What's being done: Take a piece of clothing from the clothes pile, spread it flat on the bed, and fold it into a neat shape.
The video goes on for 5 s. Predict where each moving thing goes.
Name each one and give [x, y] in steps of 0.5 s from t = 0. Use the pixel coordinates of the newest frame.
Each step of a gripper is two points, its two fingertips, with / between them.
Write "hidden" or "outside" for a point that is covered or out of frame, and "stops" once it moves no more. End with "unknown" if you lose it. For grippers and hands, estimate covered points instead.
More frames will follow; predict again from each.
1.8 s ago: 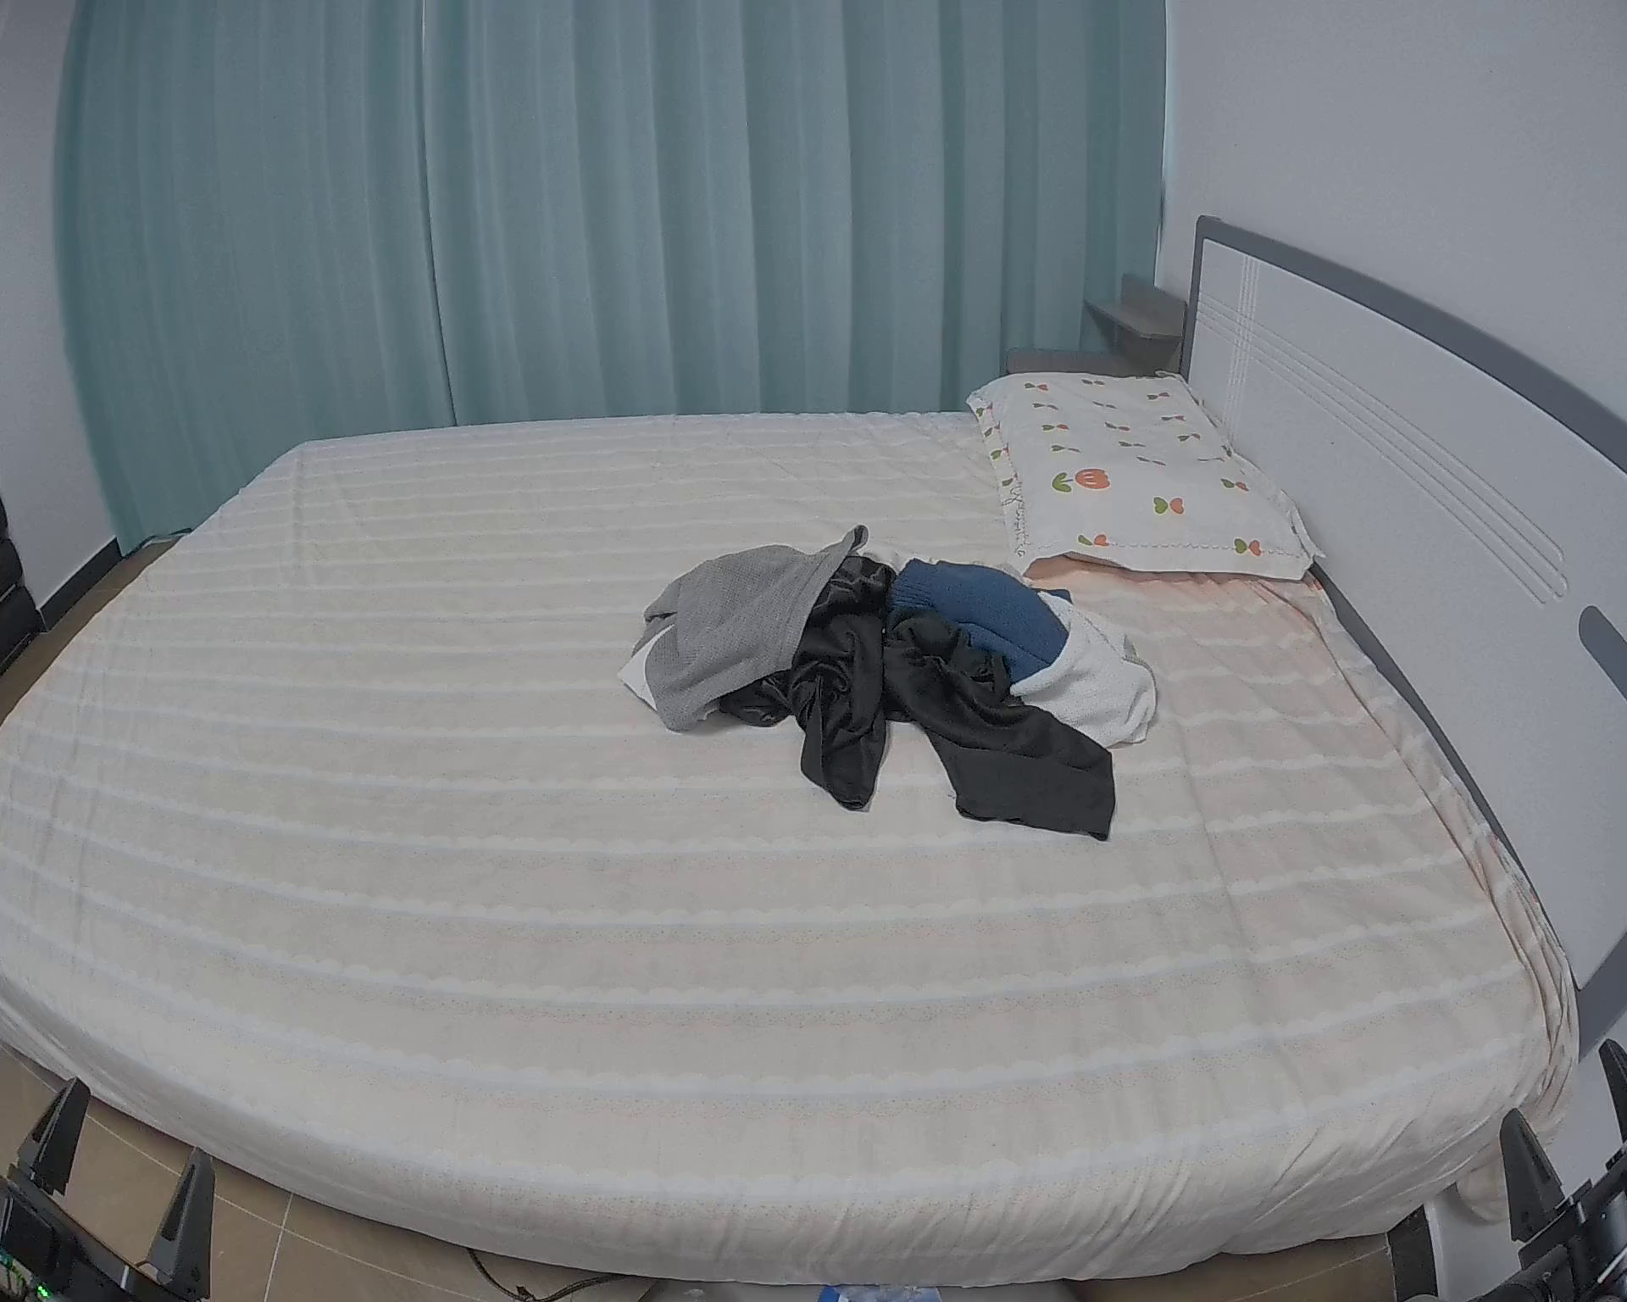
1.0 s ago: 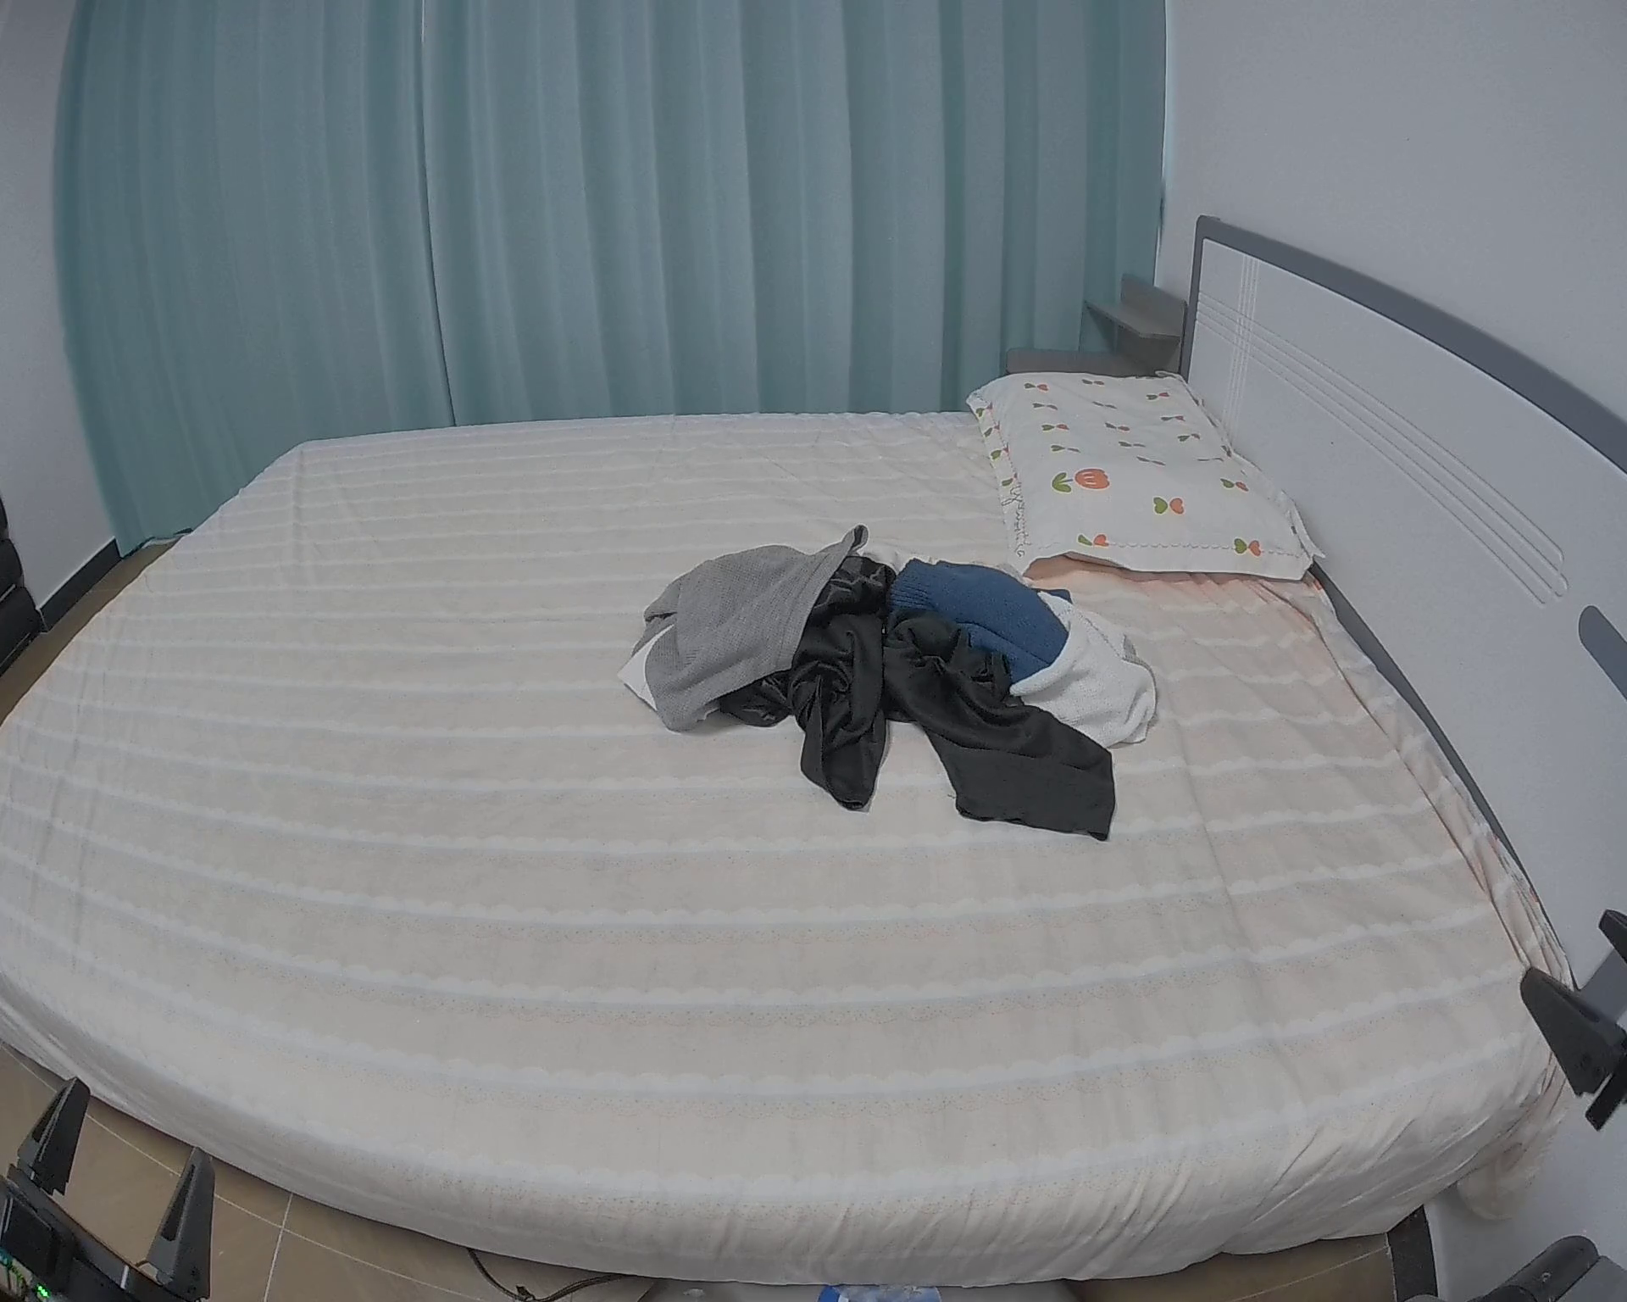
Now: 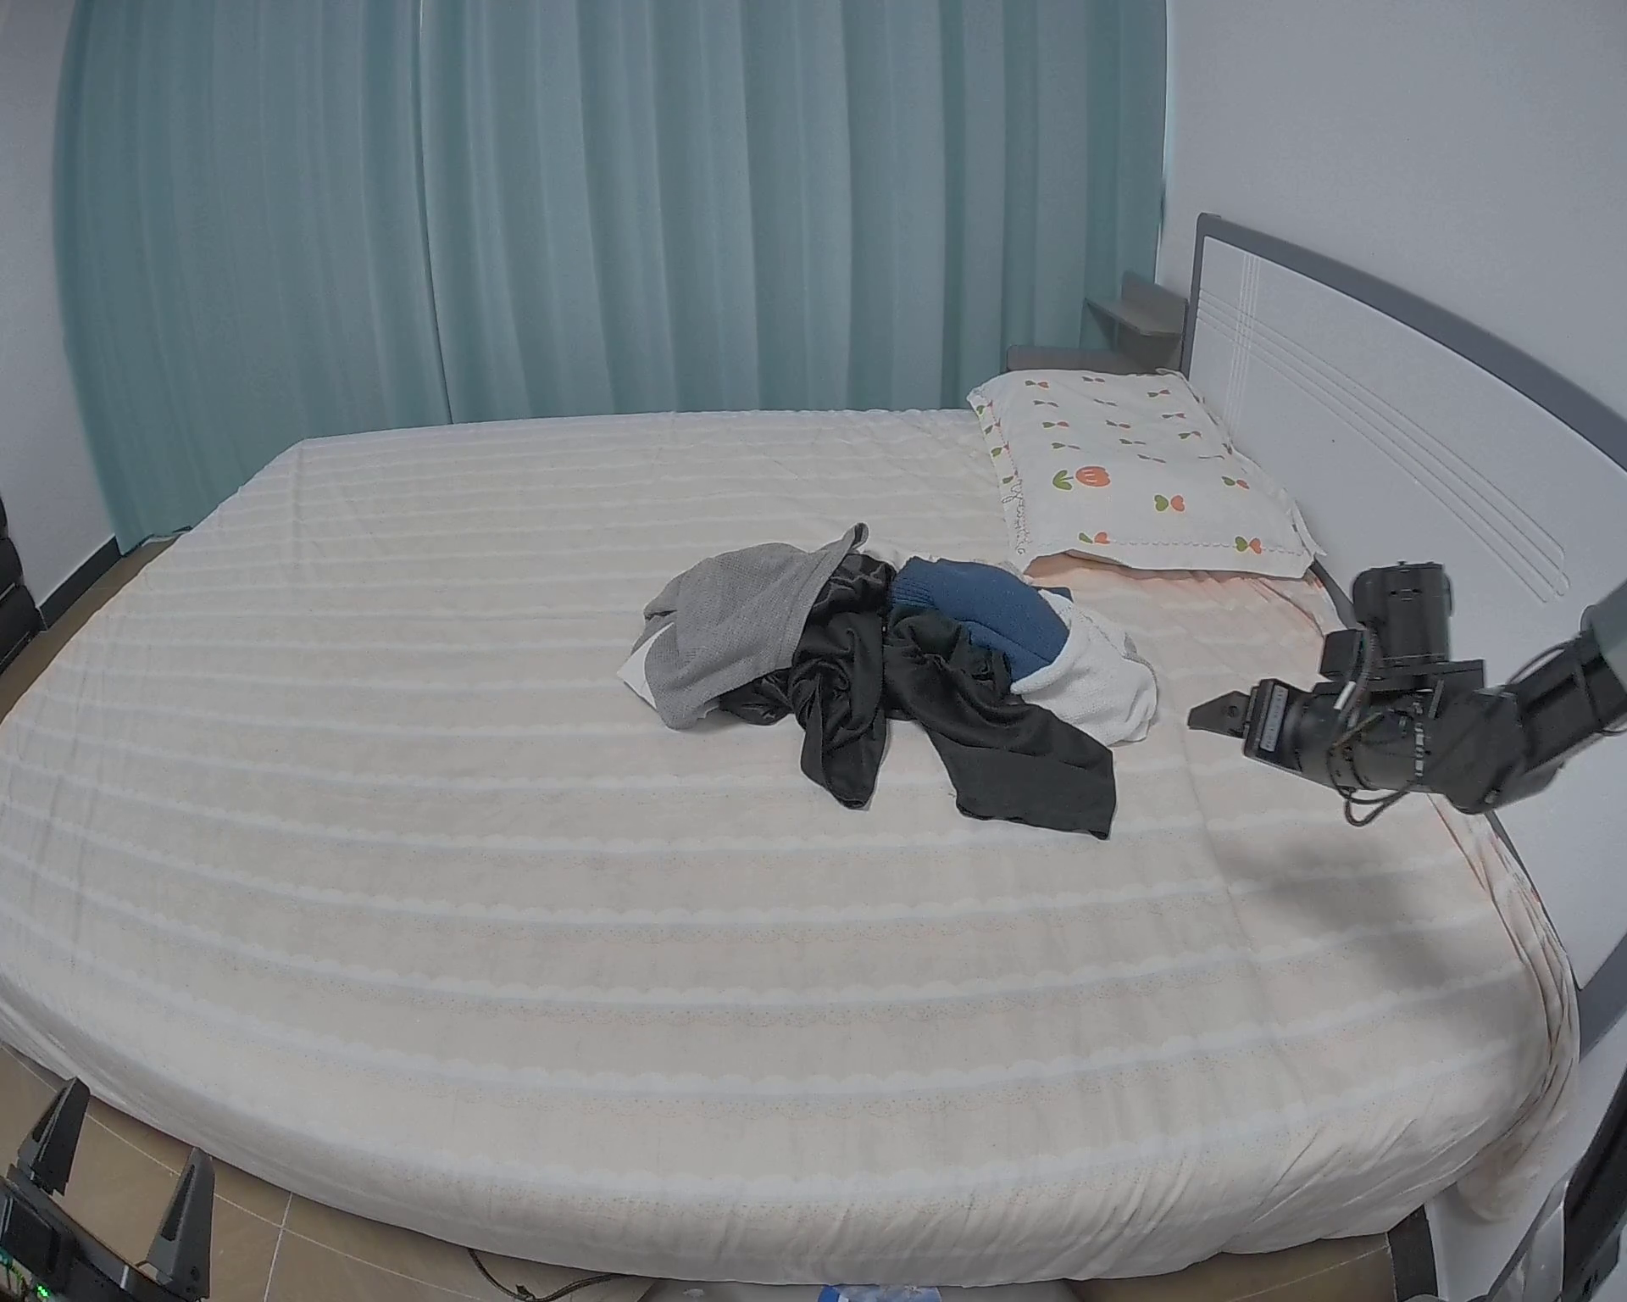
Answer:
black T-shirt: [925, 702] [925, 702] [925, 702] [927, 706] [934, 724] [977, 732] [1046, 735] [1083, 742] [1073, 731] [1068, 683] [1060, 653]
robot's left gripper: [86, 1086]/[202, 1154] [86, 1086]/[202, 1154] [86, 1086]/[202, 1154] [86, 1086]/[202, 1154] [86, 1086]/[202, 1154] [86, 1086]/[202, 1154] [36, 1035]/[143, 1108] [147, 932]/[263, 1020] [414, 865]/[549, 925] [763, 896]/[907, 917] [821, 900]/[954, 905]
robot's right gripper: [1183, 707]/[1271, 744] [1059, 755]/[1141, 796] [1039, 771]/[1103, 800] [1070, 810]/[1076, 812] [1080, 794]/[1085, 798] [1133, 580]/[1134, 586] [1223, 423]/[1221, 431] [1214, 429]/[1213, 438] [1180, 393]/[1183, 401] [1157, 264]/[1161, 274] [1135, 202]/[1140, 212]

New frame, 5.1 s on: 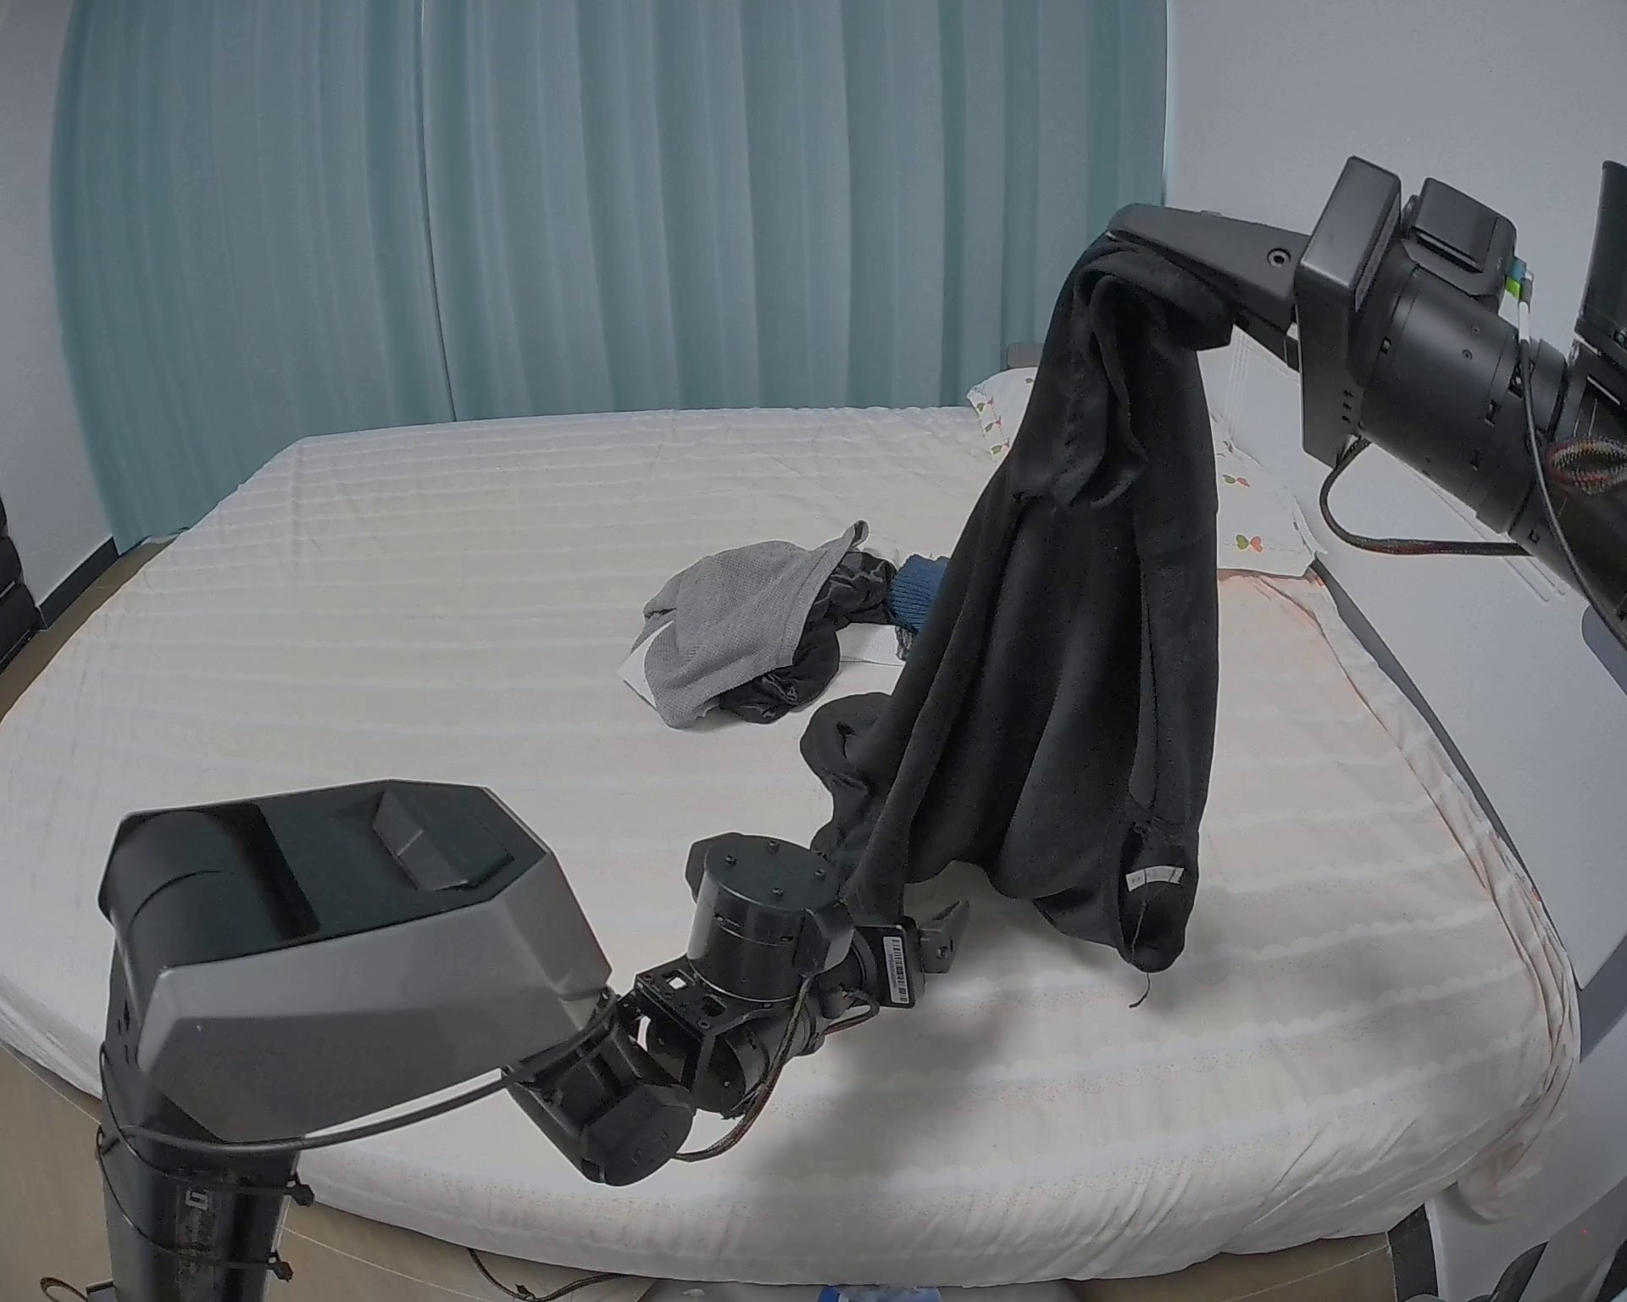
black T-shirt: [1058, 651] [1086, 641] [1094, 704] [1053, 770] [1000, 836] [946, 902] [923, 891] [929, 883] [954, 883] [987, 886] [1002, 888]
robot's left gripper: [824, 903]/[955, 905] [824, 914]/[946, 899] [841, 919]/[849, 917] [771, 709]/[779, 705] [705, 698]/[713, 693] [710, 824]/[717, 819] [707, 846]/[714, 841] [703, 840]/[710, 835] [697, 835]/[704, 829] [690, 829]/[696, 823] [677, 821]/[684, 815]
robot's right gripper: [1138, 186]/[1142, 197] [1174, 141]/[1177, 152] [1195, 223]/[1199, 232] [1178, 369]/[1182, 376] [1178, 555]/[1182, 561] [1119, 718]/[1123, 722] [1114, 743]/[1119, 747] [1110, 747]/[1115, 751] [1121, 719]/[1126, 723] [1127, 688]/[1131, 692] [1136, 668]/[1141, 673]

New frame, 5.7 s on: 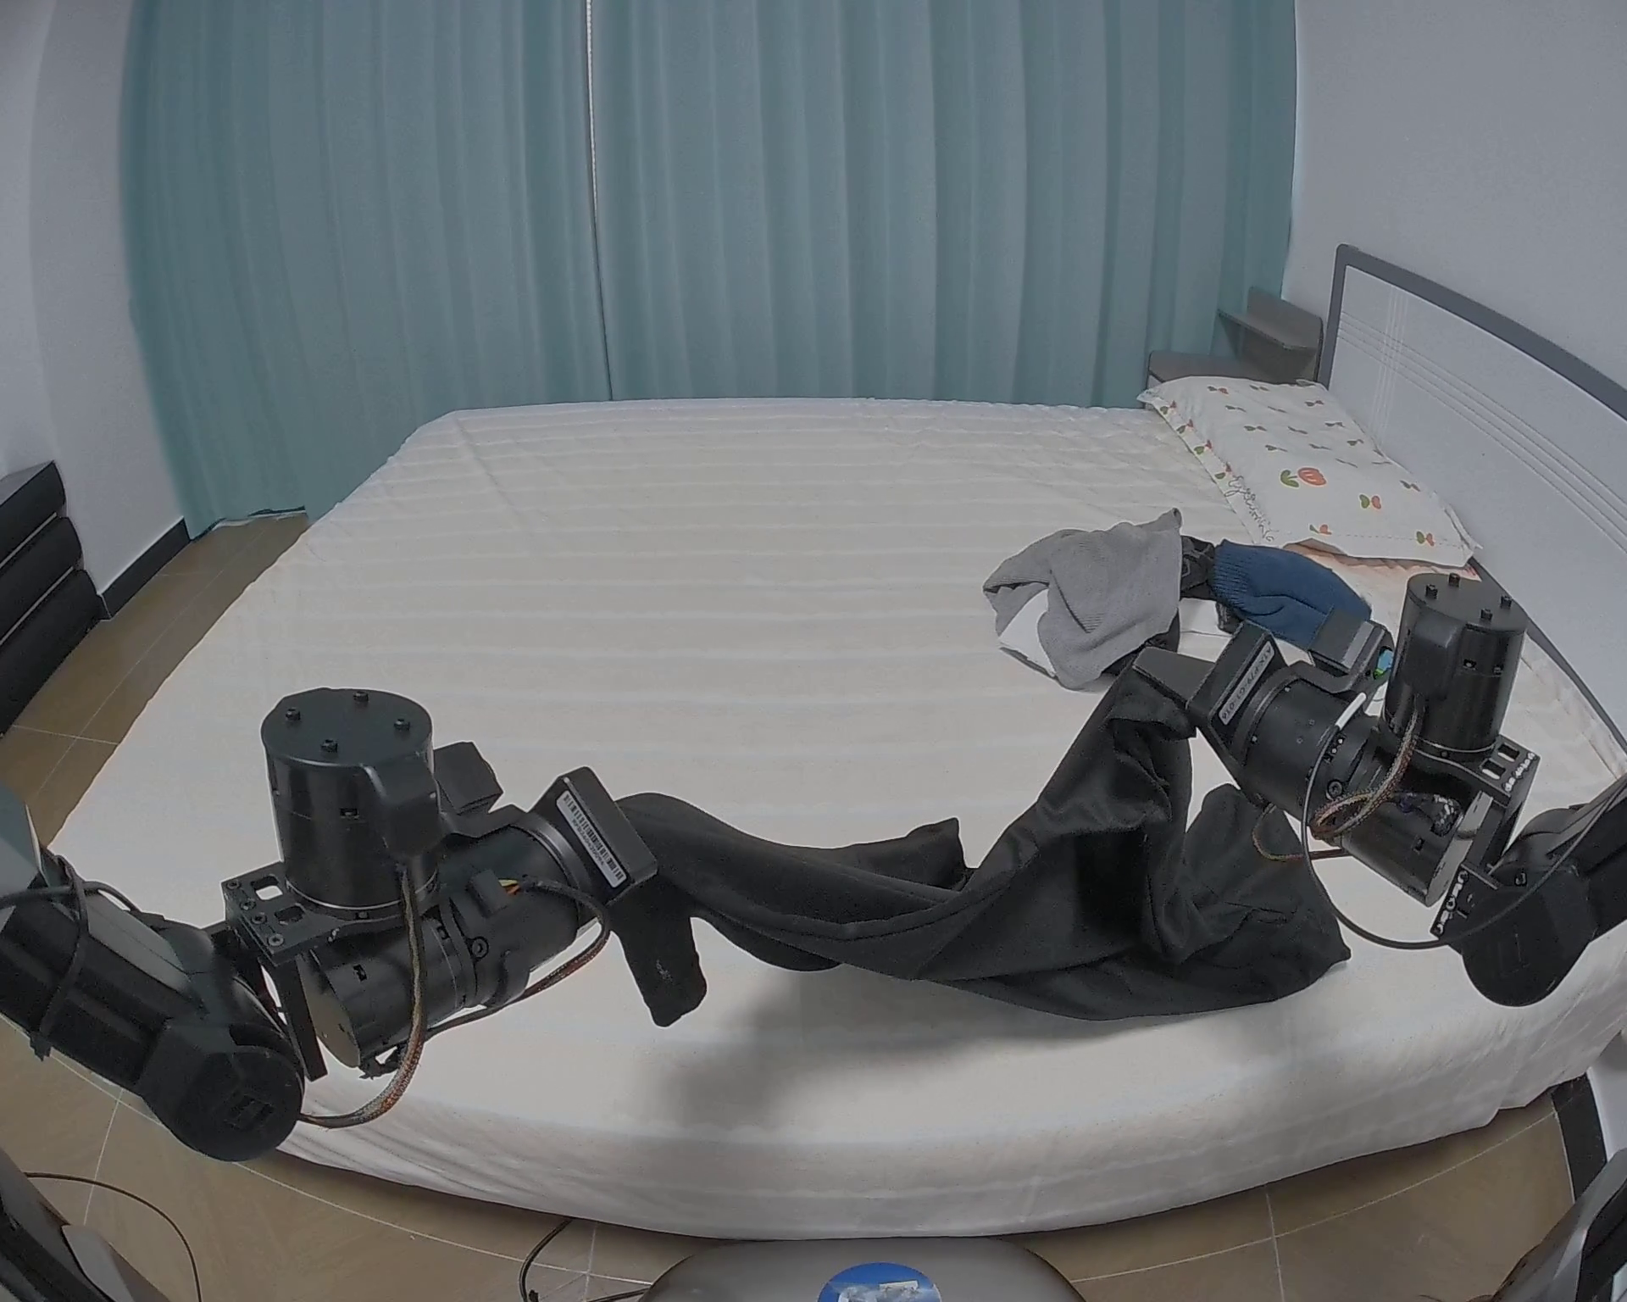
black T-shirt: [1022, 890] [1019, 894] [1011, 898] [970, 885] [943, 755] [943, 674] [942, 779] [934, 864] [930, 900] [927, 937] [925, 956]
robot's left gripper: [667, 818]/[674, 813] [667, 818]/[673, 812] [665, 799]/[672, 793] [611, 822]/[618, 817] [511, 585]/[519, 577] [556, 544]/[564, 535] [627, 596]/[633, 588] [673, 679]/[679, 674] [675, 742]/[680, 737] [631, 810]/[697, 734] [576, 775]/[642, 704]
robot's right gripper: [1152, 645]/[1156, 651] [1148, 651]/[1152, 657] [1161, 694]/[1165, 699] [1280, 680]/[1284, 685] [1489, 289]/[1491, 298] [1380, 230]/[1384, 239] [1229, 350]/[1234, 356] [1136, 506]/[1141, 510] [1093, 622]/[1100, 627] [1074, 651]/[1140, 711] [1155, 594]/[1206, 666]

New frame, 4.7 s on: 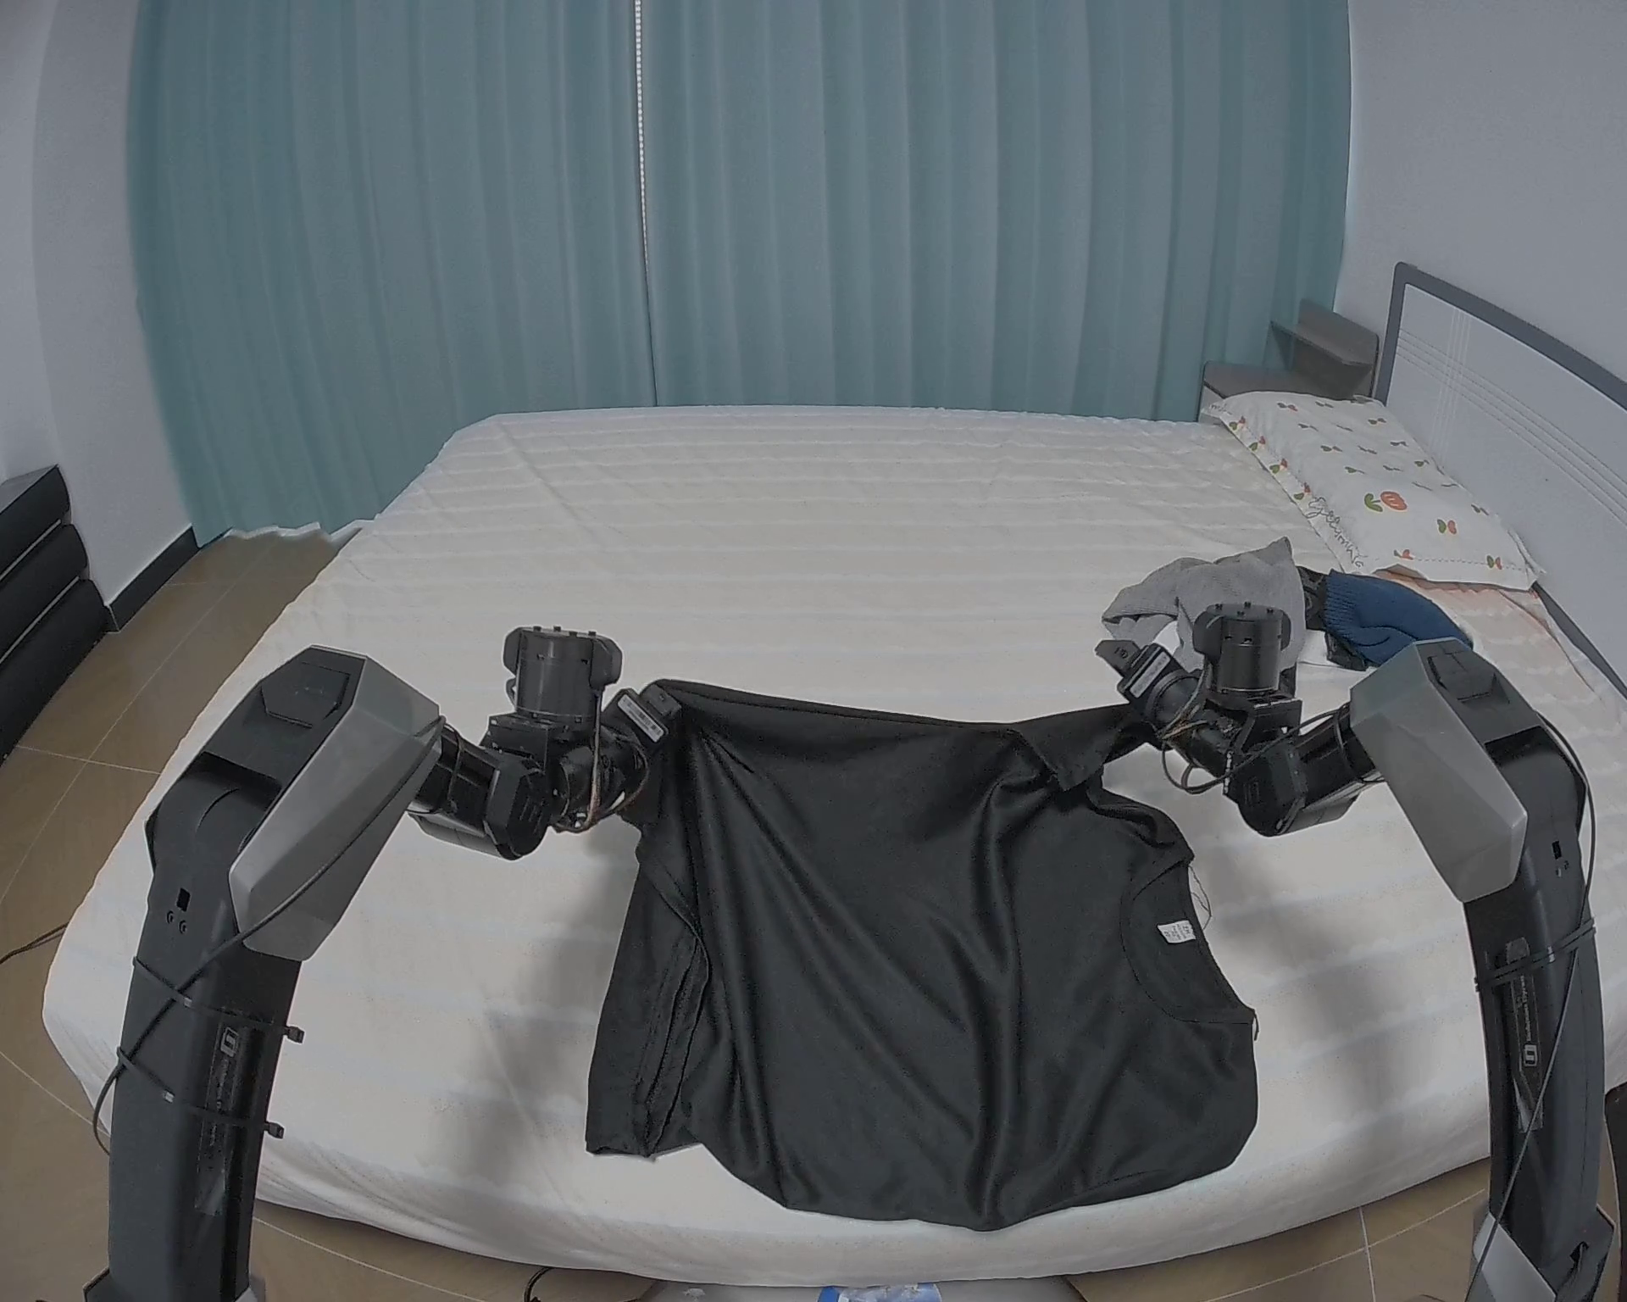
robot's left gripper: [605, 769]/[668, 691] [571, 838]/[643, 773] [587, 861]/[659, 785] [543, 903]/[628, 833] [562, 918]/[613, 817] [561, 941]/[606, 838] stops
robot's right gripper: [1116, 633]/[1175, 699] [1150, 614]/[1202, 686] [1142, 685]/[1197, 756] [1094, 698]/[1151, 773] [1052, 715]/[1110, 792] [1024, 722]/[1081, 798] [1019, 664]/[1066, 739] [1069, 635]/[1119, 701] [1103, 709]/[1165, 763] [1097, 772]/[1155, 796] [1148, 728]/[1152, 729]

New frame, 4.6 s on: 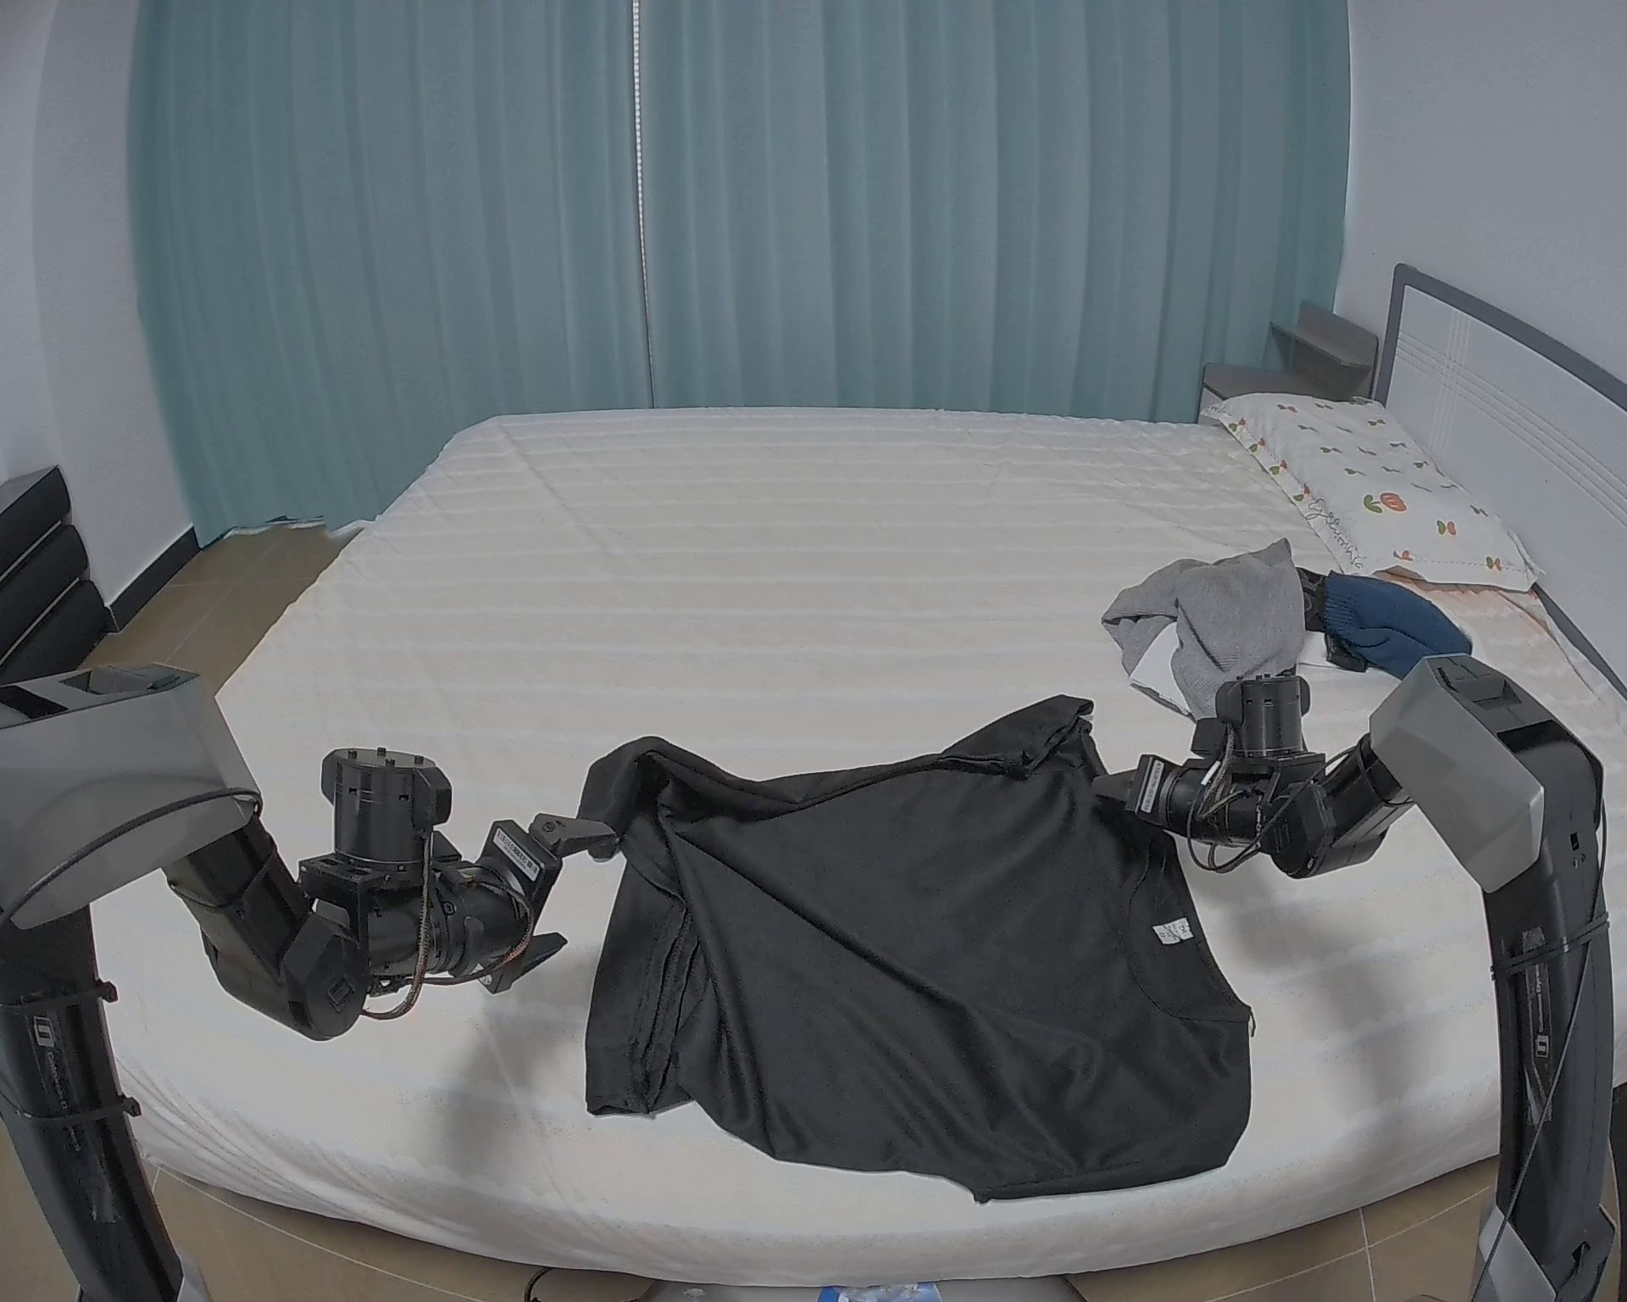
black T-shirt: [923, 954] [920, 946] [920, 946] [917, 908] [913, 871] [913, 865] [911, 865] [904, 868] [899, 865] [893, 843] [882, 824]
robot's left gripper: [563, 938]/[610, 838] [564, 940]/[611, 840] [565, 942]/[611, 842] [569, 970]/[621, 873] [583, 1019]/[669, 950] [607, 995]/[687, 945] [598, 975]/[605, 970] [534, 963]/[541, 960] [499, 939]/[506, 935] [481, 915]/[488, 911] [484, 924]/[490, 920]
robot's right gripper: [1112, 776]/[1143, 790] [1151, 723]/[1155, 725] [1126, 719]/[1185, 753] [1159, 770]/[1218, 834] [1161, 813]/[1209, 896] [1160, 840]/[1211, 920] [1157, 892]/[1220, 954] [1145, 923]/[1211, 979] [1180, 917]/[1183, 920] [1168, 810]/[1171, 813] [1131, 748]/[1134, 751]

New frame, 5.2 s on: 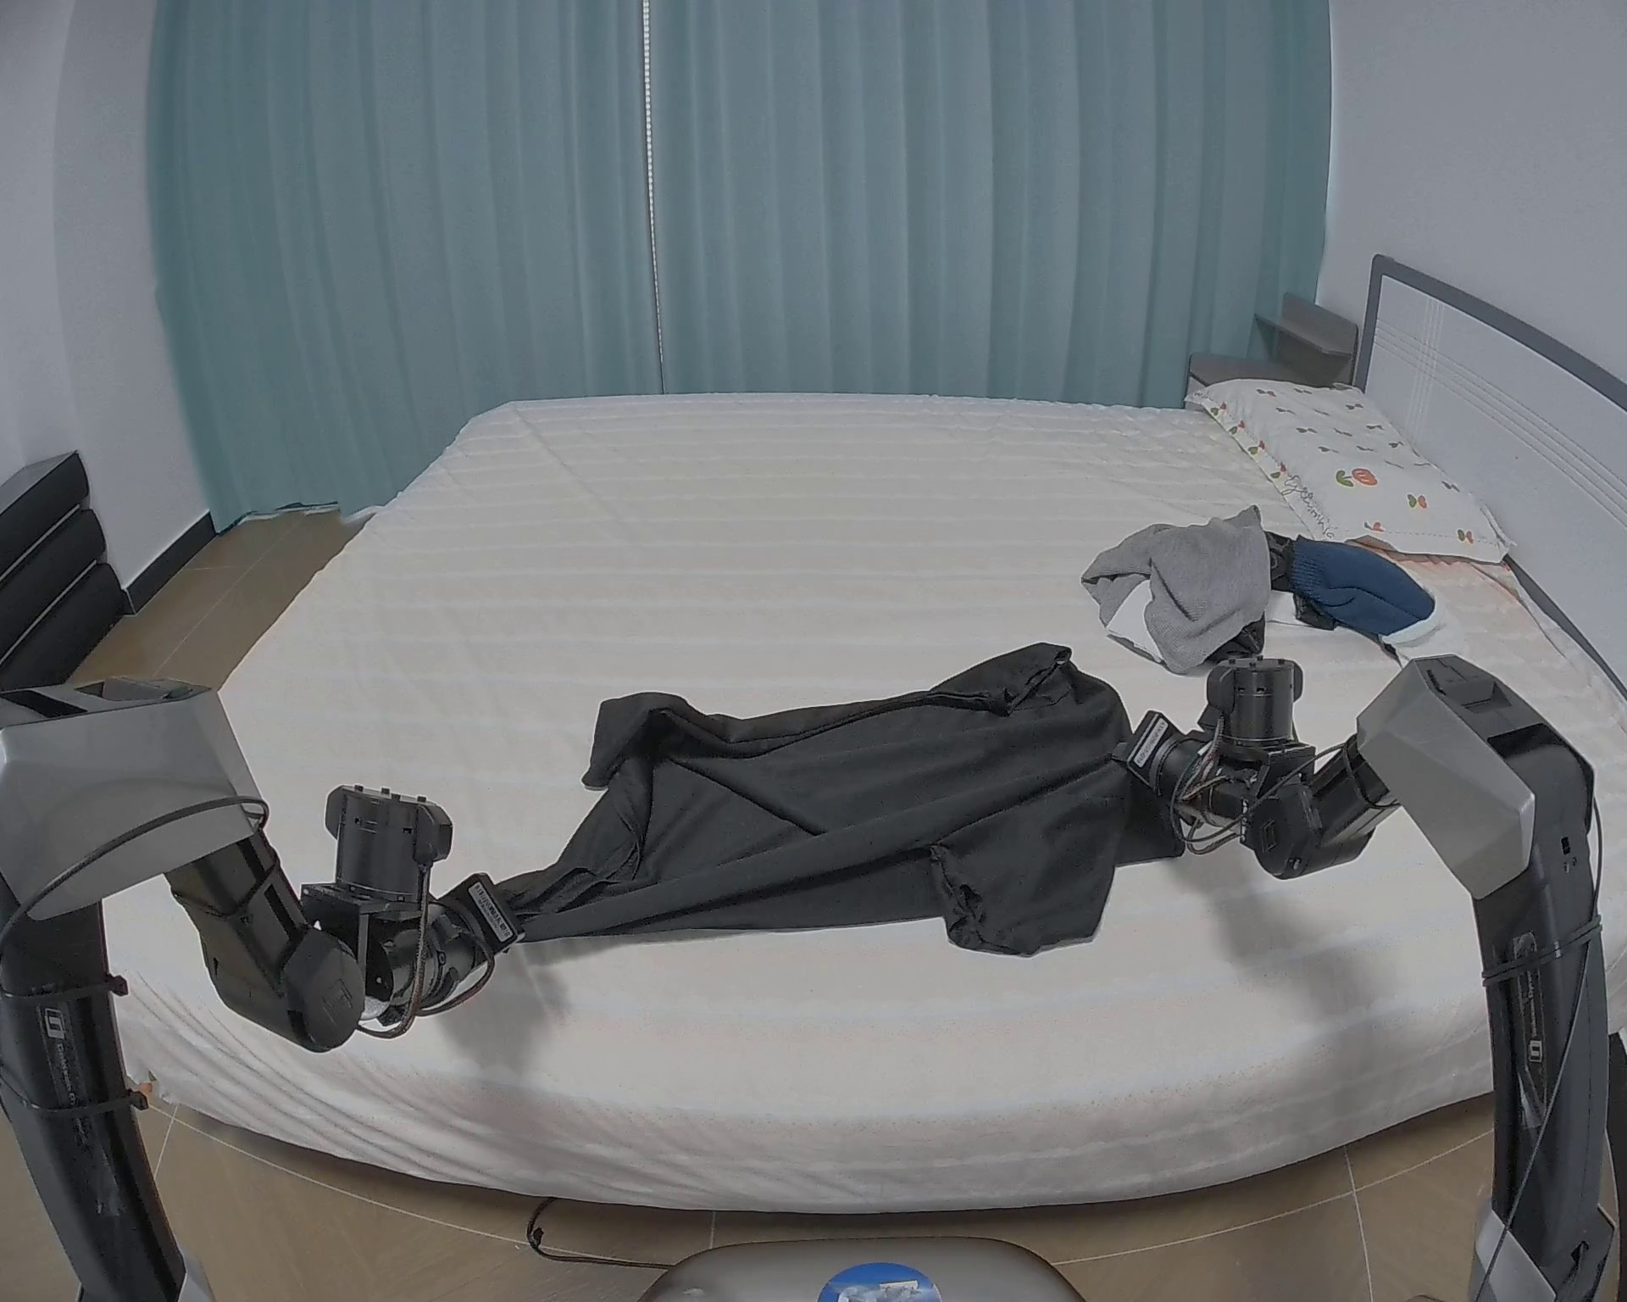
black T-shirt: [877, 816] [877, 819] [877, 819] [877, 819] [880, 849] [880, 896] [878, 907] [877, 908] [888, 919] [905, 938] [915, 961]
robot's left gripper: [486, 931]/[492, 927] [488, 938]/[494, 934] [487, 940]/[493, 936] [490, 942]/[496, 937] [486, 957]/[492, 954] [483, 1058]/[490, 1057] [464, 1068]/[525, 1058] [455, 1032]/[562, 998] [467, 998]/[564, 945] [473, 988]/[565, 929] [483, 986]/[570, 920]
robot's right gripper: [1120, 742]/[1125, 748] [1091, 744]/[1150, 799] [1059, 828]/[1122, 883] [1057, 881]/[1063, 885] [1174, 919]/[1177, 922] [1242, 1034]/[1246, 1037] [1215, 1054]/[1241, 1063] [1142, 922]/[1205, 993] [1124, 881]/[1180, 960] stops

